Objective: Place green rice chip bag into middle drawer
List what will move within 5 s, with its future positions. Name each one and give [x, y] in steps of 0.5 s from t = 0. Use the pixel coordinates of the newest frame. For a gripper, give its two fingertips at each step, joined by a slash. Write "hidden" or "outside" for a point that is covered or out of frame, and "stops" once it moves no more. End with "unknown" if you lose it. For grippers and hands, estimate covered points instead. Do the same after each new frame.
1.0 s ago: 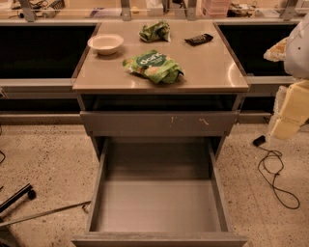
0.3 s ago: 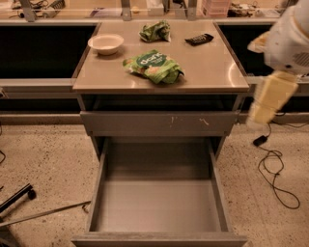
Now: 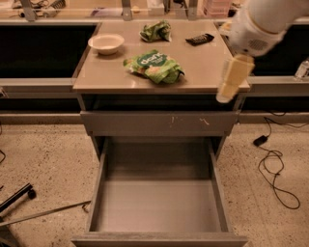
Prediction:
green rice chip bag: [154, 67] [154, 67] [154, 67] [154, 67] [154, 67] [154, 66] [153, 64] [153, 67] [159, 75] [158, 119] [157, 163]
robot gripper: [223, 99]/[221, 30] [198, 80]/[195, 19] [196, 75]/[194, 14] [176, 80]/[176, 23] [153, 88]/[154, 36] [146, 85]/[146, 52] [143, 78]/[143, 60] [144, 74]/[145, 65] [148, 77]/[148, 71] [148, 91]/[148, 85] [148, 105]/[149, 99]

